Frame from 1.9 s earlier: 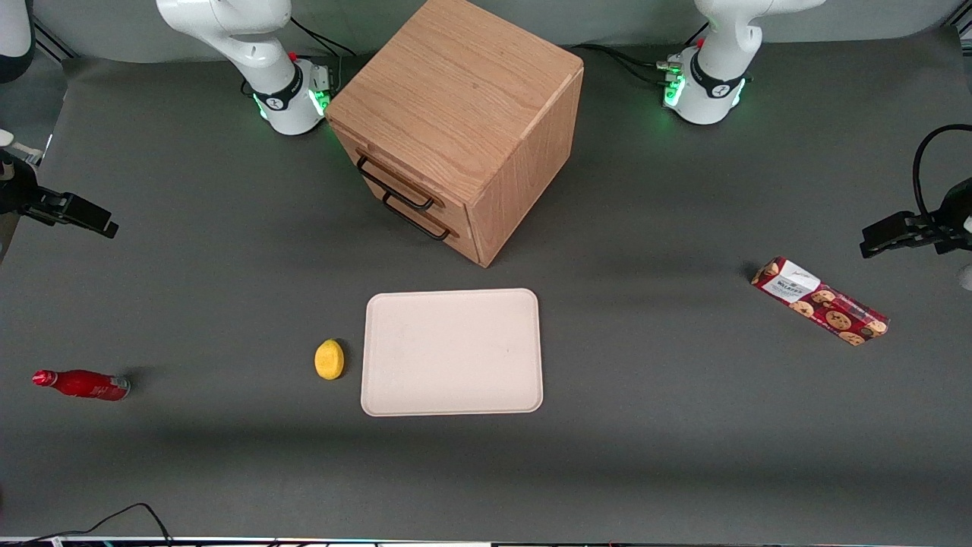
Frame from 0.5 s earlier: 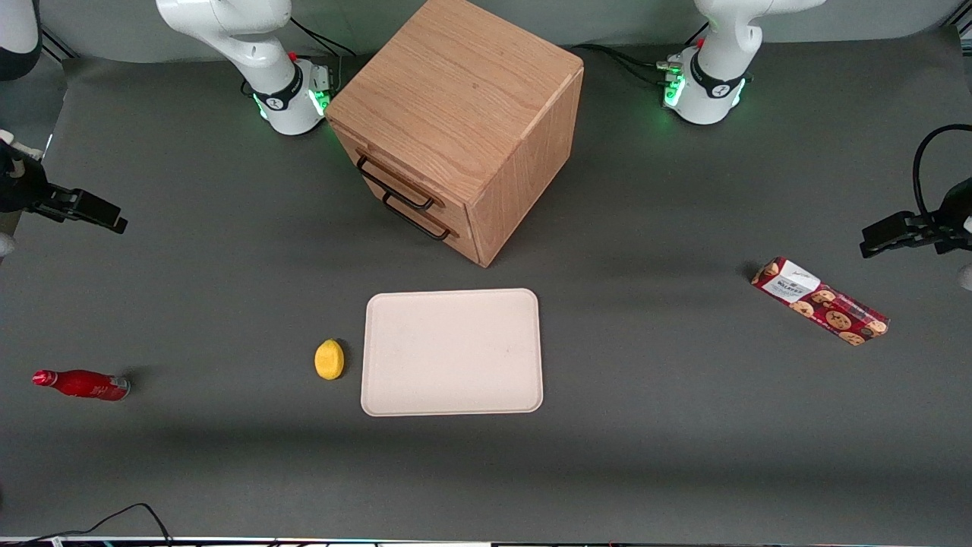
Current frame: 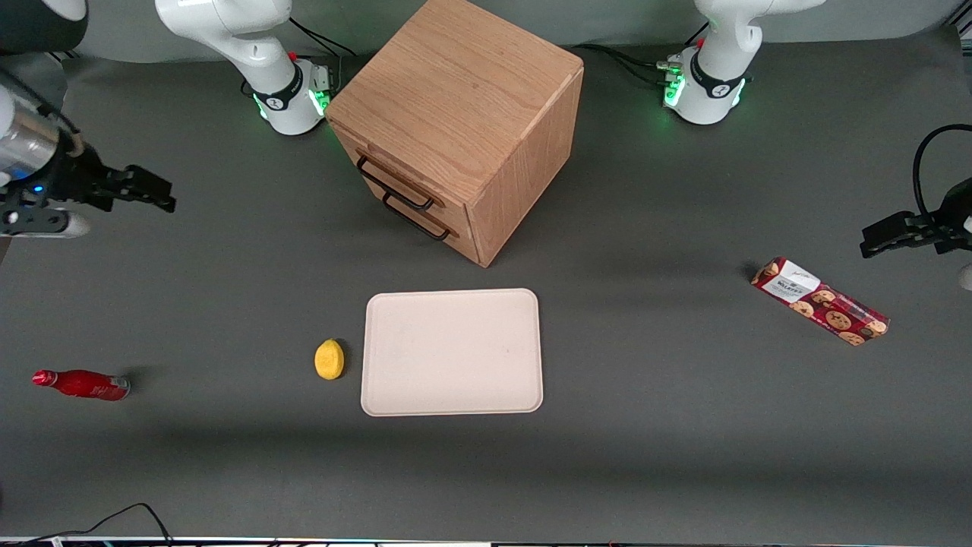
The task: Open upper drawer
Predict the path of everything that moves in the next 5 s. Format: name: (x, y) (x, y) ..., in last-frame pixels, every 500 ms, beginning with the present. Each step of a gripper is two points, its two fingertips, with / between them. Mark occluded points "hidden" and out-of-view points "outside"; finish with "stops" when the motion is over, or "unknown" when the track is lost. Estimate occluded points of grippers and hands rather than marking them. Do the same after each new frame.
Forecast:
gripper: (115, 206)/(173, 207) (186, 191)/(245, 181) (263, 169)/(318, 148) (304, 162)/(353, 134) (321, 177)/(360, 139) (331, 202)/(366, 163) (346, 223)/(378, 186) (359, 216)/(389, 179) (363, 222)/(391, 185) (367, 226)/(393, 189) (364, 231)/(390, 193)

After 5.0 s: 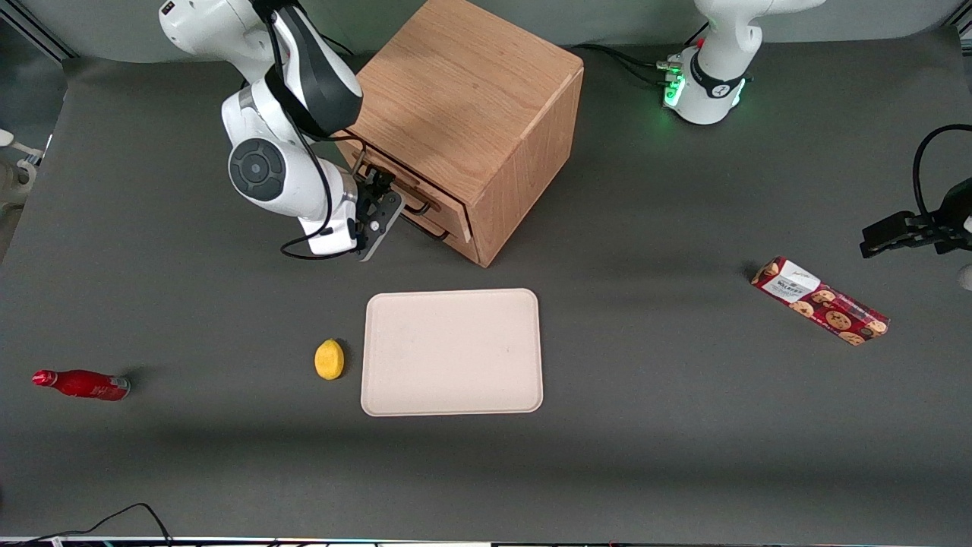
wooden upper drawer: (443, 134) (433, 147) (419, 164) (413, 170) (403, 183) (392, 196) (381, 209) (371, 221) (365, 227) stops
gripper: (365, 231)/(390, 193) (351, 245)/(376, 206) (338, 263)/(363, 225) (331, 272)/(355, 233) (317, 290)/(340, 249) (304, 306)/(327, 265) (293, 320)/(315, 278) (281, 332)/(304, 289) (277, 341)/(299, 297) (275, 344)/(298, 300) (231, 324)/(266, 283)

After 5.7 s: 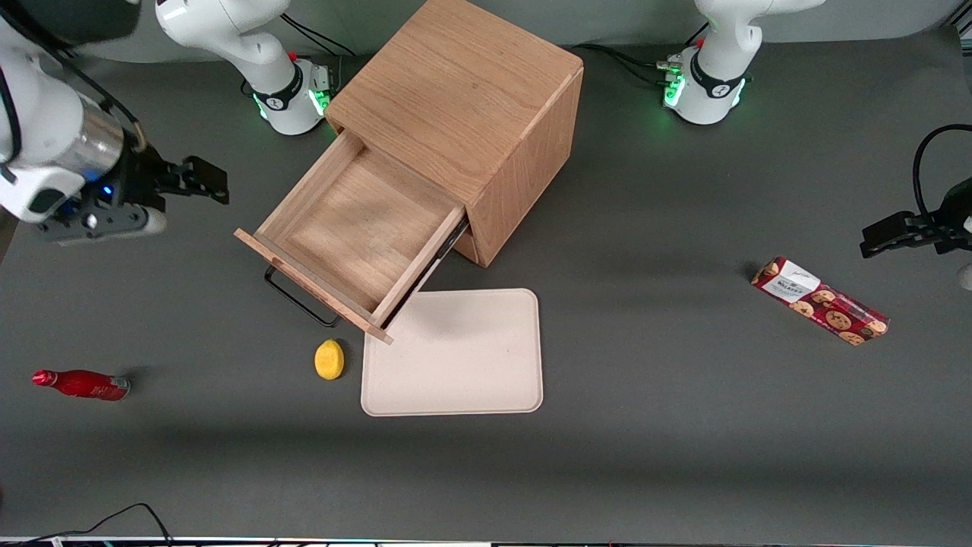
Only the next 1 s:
gripper: (165, 205)/(224, 198) (104, 193)/(157, 197) (64, 210)/(117, 221)

